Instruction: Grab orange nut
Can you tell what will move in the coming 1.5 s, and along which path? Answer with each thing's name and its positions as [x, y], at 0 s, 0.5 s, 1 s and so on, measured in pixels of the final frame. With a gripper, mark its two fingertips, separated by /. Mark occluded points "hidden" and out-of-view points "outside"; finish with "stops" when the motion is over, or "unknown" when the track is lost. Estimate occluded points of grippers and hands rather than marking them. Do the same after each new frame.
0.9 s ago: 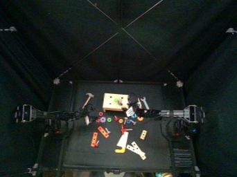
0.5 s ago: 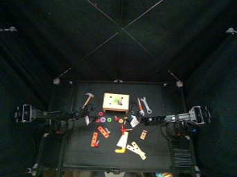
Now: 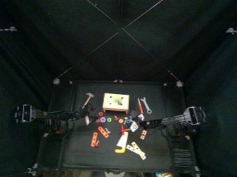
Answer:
robot's right gripper: [126, 126]/[130, 120] [125, 122]/[130, 117] [123, 119]/[129, 115] [123, 120]/[129, 117]

